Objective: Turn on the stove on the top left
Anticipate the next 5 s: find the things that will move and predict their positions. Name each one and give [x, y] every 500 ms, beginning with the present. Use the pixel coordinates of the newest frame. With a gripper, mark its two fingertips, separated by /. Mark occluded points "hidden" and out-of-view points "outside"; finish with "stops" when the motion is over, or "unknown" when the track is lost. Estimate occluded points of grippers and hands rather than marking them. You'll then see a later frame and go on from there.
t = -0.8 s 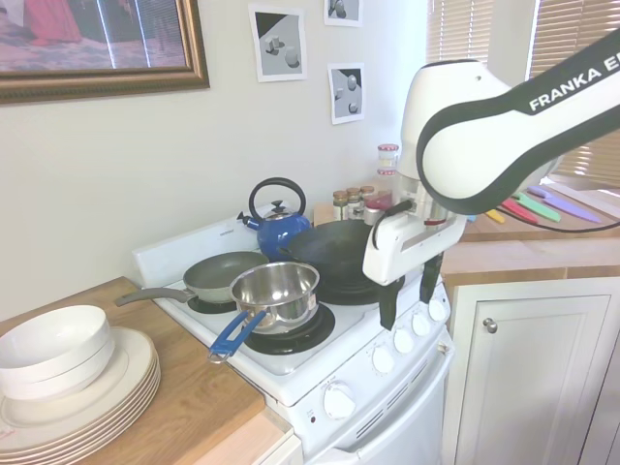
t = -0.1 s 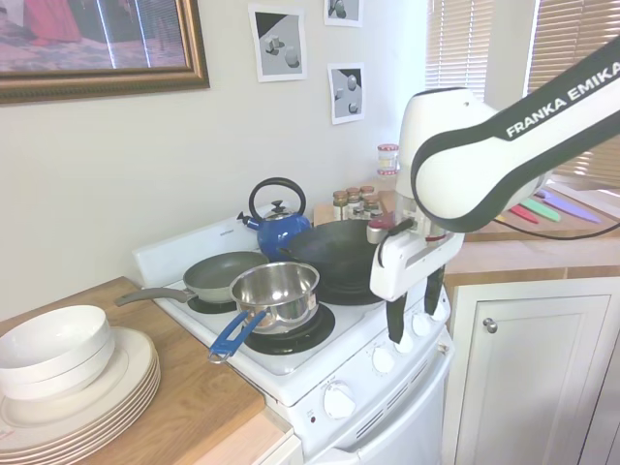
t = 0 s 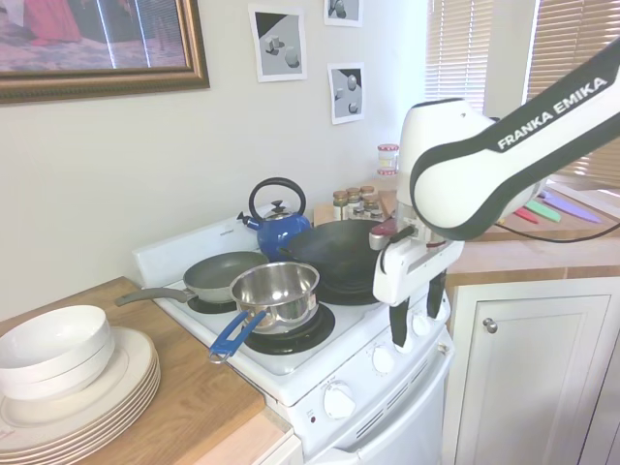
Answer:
gripper: [430, 317]/[405, 340] [428, 328]/[405, 352] [424, 333]/[410, 347] [421, 338]/[416, 342] [419, 337]/[419, 337] [415, 328]/[415, 328] [412, 328]/[412, 328] [410, 331]/[410, 331] [408, 332]/[408, 332] [403, 336]/[403, 336] [402, 339]/[402, 339]

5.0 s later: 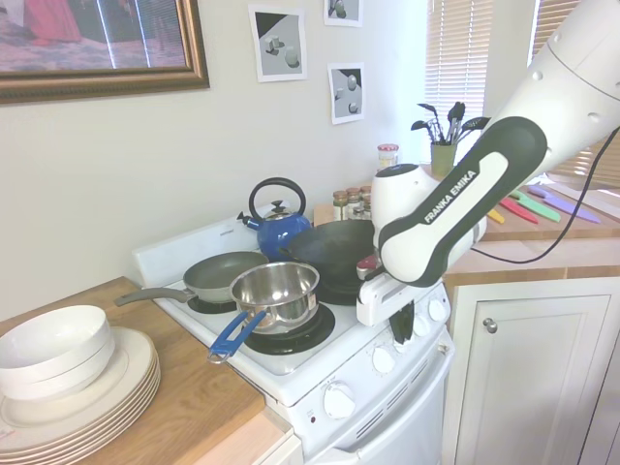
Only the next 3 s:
gripper: [402, 339]/[402, 339] [401, 346]/[401, 346] [403, 350]/[403, 350] [407, 351]/[407, 351] [405, 352]/[405, 352] [406, 345]/[406, 345] [409, 340]/[404, 343]

